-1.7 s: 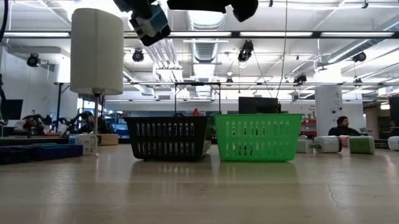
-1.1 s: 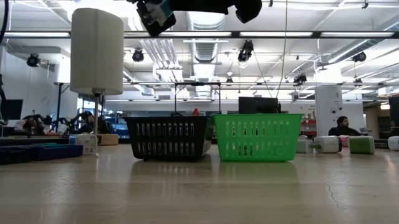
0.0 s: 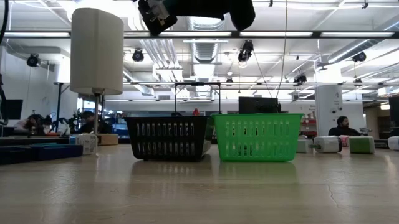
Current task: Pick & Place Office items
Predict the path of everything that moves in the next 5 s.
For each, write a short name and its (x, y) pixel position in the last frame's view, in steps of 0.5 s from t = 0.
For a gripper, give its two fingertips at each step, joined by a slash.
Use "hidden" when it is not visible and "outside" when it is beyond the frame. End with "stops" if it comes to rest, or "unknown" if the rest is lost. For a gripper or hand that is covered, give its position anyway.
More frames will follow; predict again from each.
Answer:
blue and white charger: (156, 9) (157, 7) (158, 6) (159, 5) (158, 4) (167, 17) (183, 37) (199, 58) (220, 75) (243, 89) (257, 103)
robot's left gripper: (169, 15)/(163, 1) (169, 15)/(163, 1) (168, 12)/outside (170, 10)/outside (170, 10)/outside (173, 13)/outside (176, 24)/outside (146, 44)/(133, 16) (140, 19)/outside (129, 5)/outside (135, 26)/(119, 3)
robot's right gripper: (172, 11)/outside outside (173, 6)/outside outside outside outside (176, 8)/(172, 5) (206, 54)/(202, 50) (230, 80)/(226, 76) (246, 80)/(244, 79) (262, 94)/(259, 96)

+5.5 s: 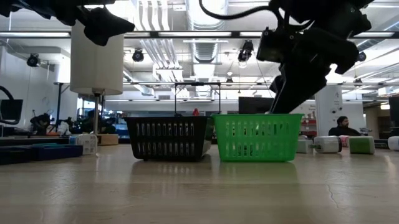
robot's left gripper: (134, 27)/outside (135, 24)/outside (111, 61)/(109, 39) (46, 82)/(68, 55) outside/(22, 77) outside/(9, 120) outside outside outside outside/(3, 172) outside
robot's right gripper: (273, 120)/(270, 122) (261, 92)/(255, 101) (247, 39)/(250, 43) (249, 12)/(256, 14) (252, 19)/(259, 19) (255, 28)/(261, 26) (258, 33)/(263, 30) stops

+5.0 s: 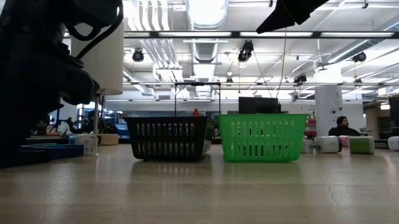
black power adapter: (17, 156) (47, 88) (74, 41) (94, 27) (132, 25) (174, 24) (200, 22) (204, 22) (207, 18) (208, 16) (204, 17)
robot's left gripper: outside (18, 96)/(29, 87) (65, 35)/(66, 15) (118, 10)/outside (158, 4)/outside outside outside outside outside outside outside
robot's right gripper: (258, 32)/(262, 29) (258, 33)/(261, 30) (250, 1)/(243, 5) outside outside outside outside outside outside outside outside

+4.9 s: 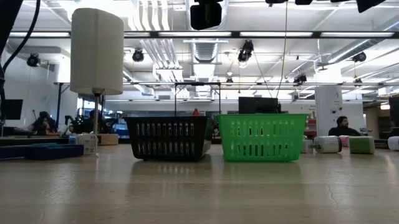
black power adapter: (206, 16) (212, 25) (252, 51) (221, 86) (174, 118) (171, 143) hidden hidden hidden hidden hidden
robot's left gripper: outside (220, 17)/outside (184, 37)/outside (169, 31)/outside (162, 25)/outside (160, 26)/outside (148, 36)/(146, 12) (172, 14)/outside (173, 6)/outside (176, 6)/outside (177, 35)/(186, 27)
robot's right gripper: outside (258, 9)/(254, 9) (279, 47)/(274, 48) (237, 83)/(231, 84) (194, 99)/(190, 99) (204, 92)/(187, 93) (243, 42)/(230, 51) (288, 24)/(271, 44) (305, 23)/(284, 47) (293, 7)/(273, 33) (268, 30)/(254, 46)

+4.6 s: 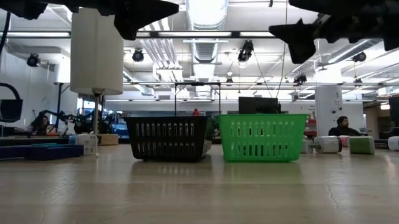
robot's left gripper: (178, 7)/outside (178, 39)/(188, 32) (183, 37)/(193, 37) (179, 21)/(190, 21) (177, 25)/(189, 24) (177, 26)/(188, 26) (175, 28)/(186, 28) (175, 29)/(185, 30) (175, 29)/(185, 30) (175, 30)/(185, 30) (172, 33)/(182, 34)
robot's right gripper: (288, 3)/(269, 29) (264, 46)/(254, 58) (289, 99)/(291, 101) (298, 137)/(302, 139) (295, 133)/(299, 139) (300, 132)/(305, 139) (291, 134)/(298, 139) (306, 138)/(301, 140) (309, 138)/(296, 139) (310, 136)/(294, 139) (302, 130)/(287, 133)

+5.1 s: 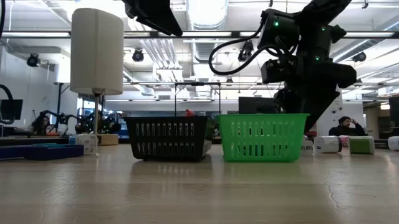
white charger: (302, 147) (302, 147) (302, 147) (302, 147) (302, 147) (302, 147) (298, 147) (295, 146) (290, 136) (280, 114) (271, 91)
robot's right gripper: (303, 132)/(289, 134) (305, 133)/(290, 135) (303, 136)/(287, 137) (304, 137)/(289, 138) (298, 137)/(283, 138) (305, 142)/(290, 142) (308, 151)/(292, 150) (297, 147)/(288, 147) (288, 144)/(282, 143) (295, 140)/(289, 135) (280, 96)/(278, 96)

